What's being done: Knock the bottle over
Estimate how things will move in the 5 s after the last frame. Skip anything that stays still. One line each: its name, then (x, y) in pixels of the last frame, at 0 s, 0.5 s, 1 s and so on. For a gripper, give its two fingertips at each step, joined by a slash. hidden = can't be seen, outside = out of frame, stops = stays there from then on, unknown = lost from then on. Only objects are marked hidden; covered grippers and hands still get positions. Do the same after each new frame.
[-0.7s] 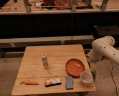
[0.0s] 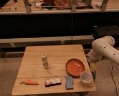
robot's right gripper: (92, 69)/(88, 56) (92, 69)/(88, 56) (92, 69)/(88, 56) (87, 67)/(83, 54) (85, 66)/(81, 53) (84, 65)/(80, 52) (83, 63)/(78, 51) (82, 62)/(76, 50) (80, 61)/(74, 49) (78, 60)/(72, 48) (77, 59)/(70, 48)

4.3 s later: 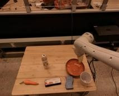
robot's right gripper: (79, 60)/(73, 49) (78, 59)/(71, 48) (76, 59)/(69, 48) (75, 58)/(67, 47) (74, 58)/(66, 47) (72, 57)/(64, 48) (71, 57)/(62, 48) (68, 57)/(59, 48) (66, 56)/(56, 49) (64, 56)/(54, 50) (61, 56)/(50, 51)

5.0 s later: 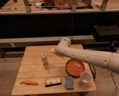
robot's right gripper: (61, 56)/(50, 51) (58, 57)/(47, 52) (56, 57)/(45, 53) (55, 57)/(43, 53) (55, 58)/(43, 54) (54, 58)/(42, 54) (55, 58)/(43, 54) (55, 58)/(43, 55) (56, 58)/(44, 55) (57, 57)/(45, 54) (57, 57)/(45, 54)

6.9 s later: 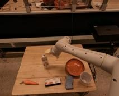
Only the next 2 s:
robot's right gripper: (55, 57)/(45, 54) (51, 54)/(47, 53) (47, 53)/(46, 53) (45, 52)/(44, 52) (43, 53)/(43, 53)

